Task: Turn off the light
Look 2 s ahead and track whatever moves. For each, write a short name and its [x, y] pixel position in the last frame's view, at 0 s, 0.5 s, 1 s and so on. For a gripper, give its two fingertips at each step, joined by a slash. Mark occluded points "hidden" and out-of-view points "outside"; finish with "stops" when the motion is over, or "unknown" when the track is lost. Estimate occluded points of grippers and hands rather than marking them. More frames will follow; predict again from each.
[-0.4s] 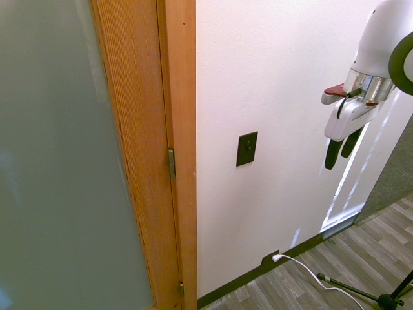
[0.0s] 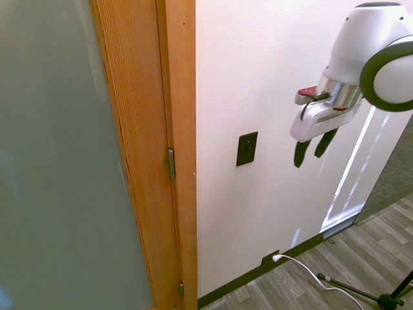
robot gripper: [297, 167]/[318, 157] [261, 160]/[284, 153] [243, 154]/[265, 148] [244, 154]/[257, 150] [247, 156]/[253, 154]

